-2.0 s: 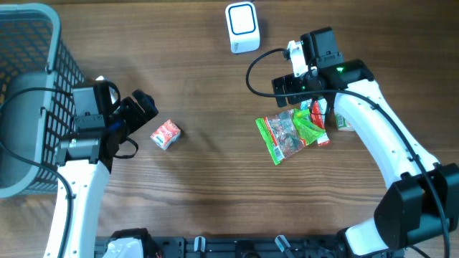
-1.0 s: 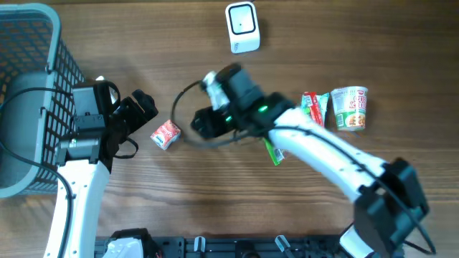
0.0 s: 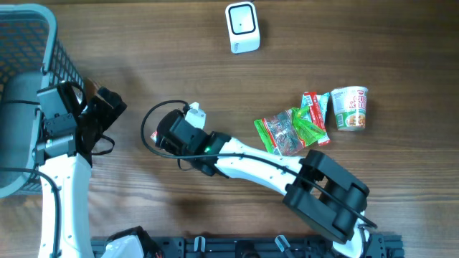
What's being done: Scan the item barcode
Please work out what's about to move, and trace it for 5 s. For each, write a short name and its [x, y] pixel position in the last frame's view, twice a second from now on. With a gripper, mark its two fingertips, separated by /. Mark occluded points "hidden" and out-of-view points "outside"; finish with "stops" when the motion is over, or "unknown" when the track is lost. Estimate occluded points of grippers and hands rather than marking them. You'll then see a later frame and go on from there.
small red and white packet: [166, 134] [168, 135] [192, 104] [238, 101] [270, 93] hidden hidden hidden [309, 67] hidden hidden
robot's right gripper: [159, 134]/[173, 141] [172, 137]/[172, 138] [199, 105]/[199, 105] [252, 99]/[252, 99] [293, 97]/[293, 96] [298, 94]/[299, 94] [254, 24]/[255, 24] [257, 19]/[258, 19] [323, 58]/[325, 57] [306, 111]/[307, 111] [288, 118]/[325, 114]

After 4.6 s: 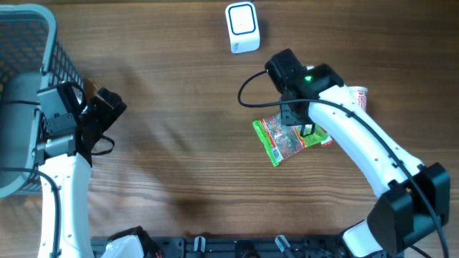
robot's right gripper: [305, 114]/[306, 114] [285, 114]/[322, 111] [267, 78]/[304, 79] [267, 76]/[304, 78] [387, 75]/[437, 87] [416, 129]/outside [355, 125]/[397, 123] [331, 130]/[368, 132] stops

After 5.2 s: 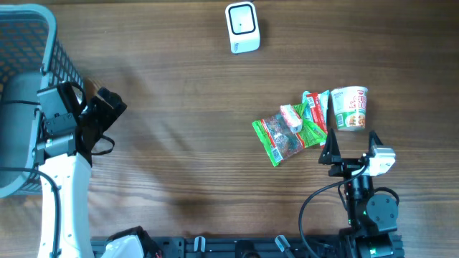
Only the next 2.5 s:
robot's left gripper: [94, 124]/[118, 98] [97, 118]/[132, 106] [74, 131]/[115, 139] [116, 130]/[147, 127] [127, 136]/[164, 137] [127, 136]/[165, 137]

